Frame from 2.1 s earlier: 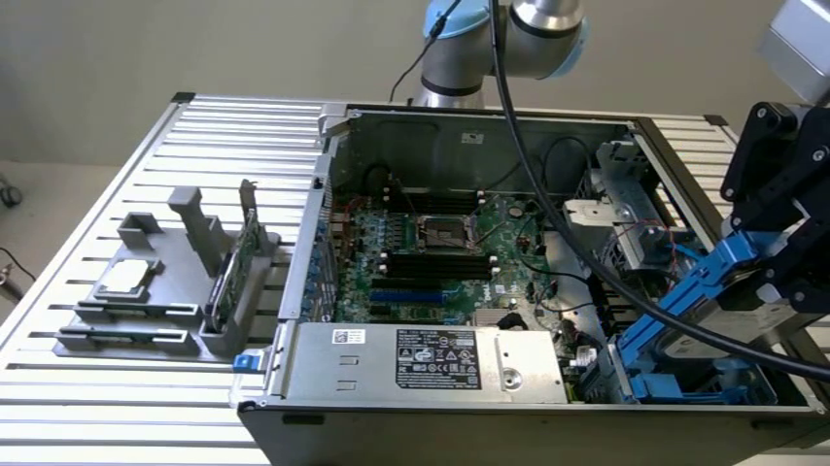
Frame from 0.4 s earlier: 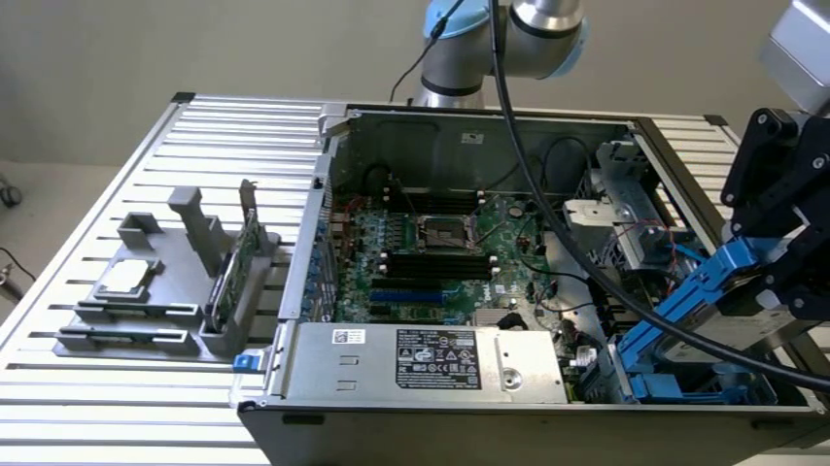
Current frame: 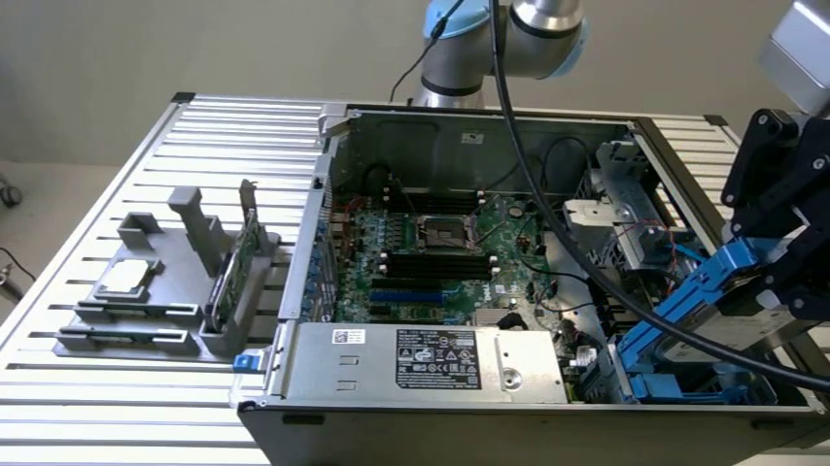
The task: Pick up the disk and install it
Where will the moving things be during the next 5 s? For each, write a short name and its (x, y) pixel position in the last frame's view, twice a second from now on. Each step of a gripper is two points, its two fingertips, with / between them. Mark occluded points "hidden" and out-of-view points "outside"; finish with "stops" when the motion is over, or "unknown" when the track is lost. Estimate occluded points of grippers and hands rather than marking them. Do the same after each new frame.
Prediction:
hard disk in blue caddy: (708, 320) (704, 323) (702, 325) (702, 325) (702, 325) (691, 336) (677, 352) (675, 360) stops
gripper: (712, 289)/(728, 321) (709, 291)/(725, 323) (706, 292)/(721, 323) (706, 292)/(721, 323) (705, 292)/(720, 323) (704, 289)/(722, 326) (701, 283)/(725, 334) (701, 283)/(725, 334) (703, 285)/(728, 336) (704, 296)/(723, 334) (700, 308)/(714, 336)

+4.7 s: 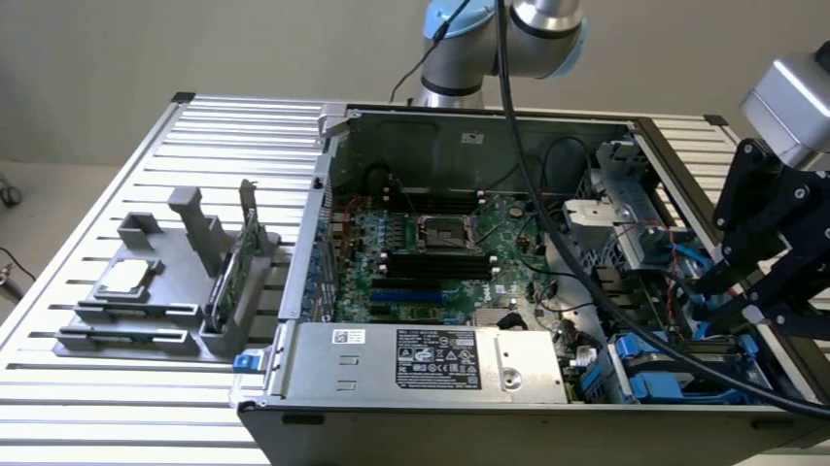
gripper: (703, 304)/(717, 332) (699, 310)/(713, 339) (700, 324)/(708, 339) (699, 330)/(707, 345) (697, 334)/(705, 349) (692, 336)/(700, 350) (688, 338)/(696, 351) (683, 339)/(691, 353) (678, 343)/(685, 356) (674, 346)/(682, 359) (672, 346)/(680, 359)

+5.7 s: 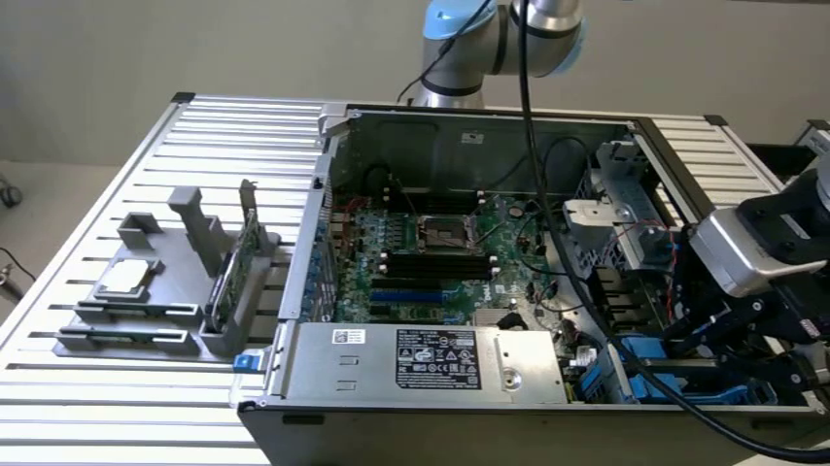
gripper: (673, 344)/(680, 357) (682, 335)/(691, 348) (692, 326)/(701, 340) stops

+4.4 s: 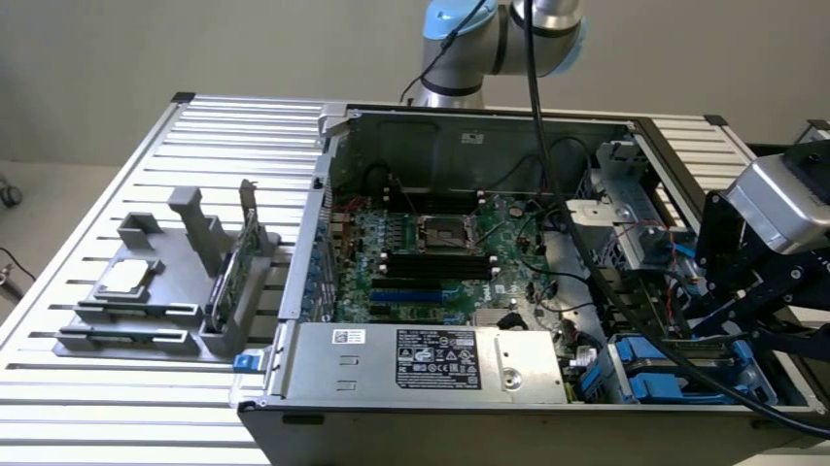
gripper: (693, 325)/(701, 339) (693, 325)/(701, 339) (693, 325)/(701, 339) (693, 325)/(702, 339) (695, 324)/(703, 338) (698, 324)/(704, 338) (700, 324)/(705, 337) (703, 324)/(707, 337) (705, 324)/(708, 337) stops

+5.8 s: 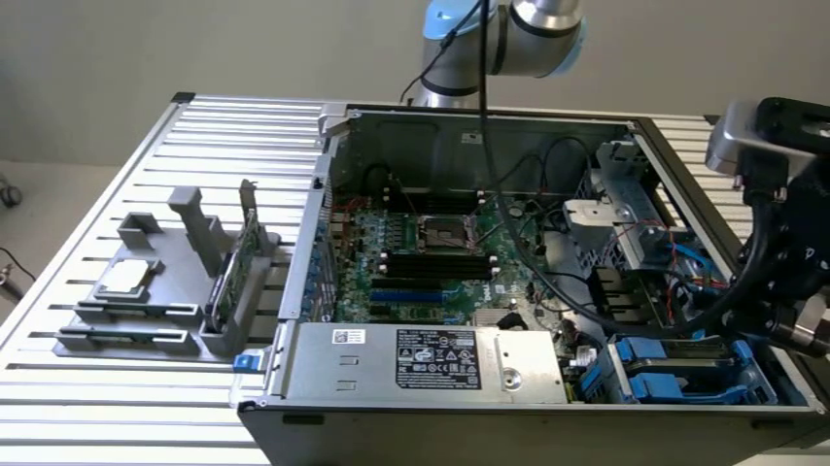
gripper: (715, 326)/(713, 338) (717, 327)/(715, 338) (719, 327)/(715, 338) (720, 328)/(715, 338) (720, 328)/(714, 338) (721, 329)/(714, 338) (723, 330)/(715, 338) (725, 331)/(716, 339) (728, 333)/(718, 339) stops

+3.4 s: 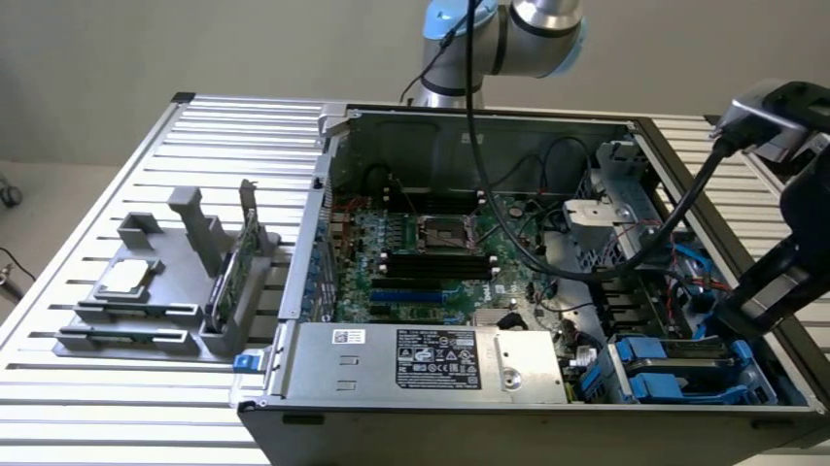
gripper: (725, 331)/(716, 339) (727, 332)/(717, 339) (730, 334)/(719, 340) (732, 335)/(720, 340) (734, 337)/(722, 341) (737, 339)/(723, 342) (739, 341)/(725, 343) (741, 343)/(726, 344) (743, 345)/(727, 345) stops

